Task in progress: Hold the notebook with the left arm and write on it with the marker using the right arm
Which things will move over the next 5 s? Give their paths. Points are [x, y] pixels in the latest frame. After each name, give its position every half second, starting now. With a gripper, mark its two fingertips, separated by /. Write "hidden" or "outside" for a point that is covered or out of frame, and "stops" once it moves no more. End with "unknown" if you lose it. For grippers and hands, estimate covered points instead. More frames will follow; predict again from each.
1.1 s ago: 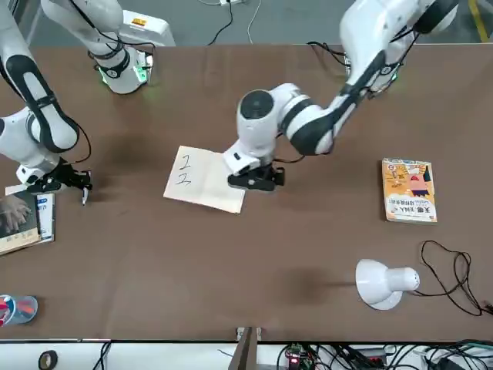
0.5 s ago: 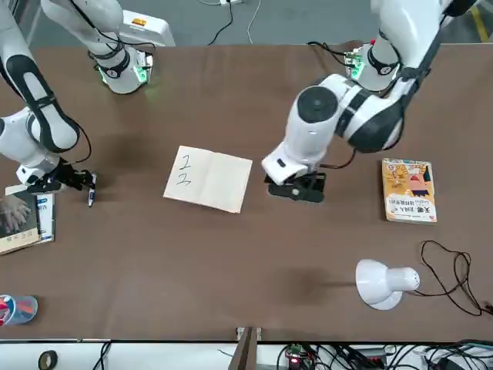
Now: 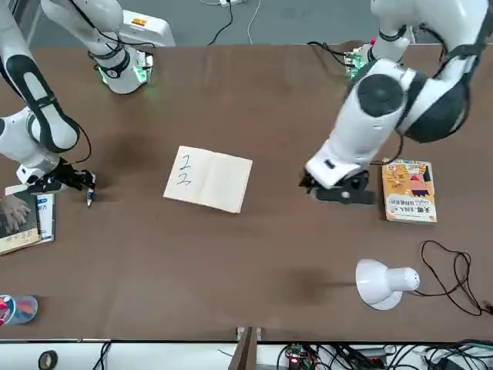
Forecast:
left gripper: [79, 189]/[95, 187] [79, 192]/[96, 190] [68, 200]/[86, 196] [29, 206]/[49, 201] outside outside outside outside outside outside outside
right gripper: [333, 196]/[339, 197] [402, 200]/[408, 200] [459, 194]/[465, 195] [468, 183]/[474, 184] [480, 171]/[486, 172] outside outside outside outside outside outside

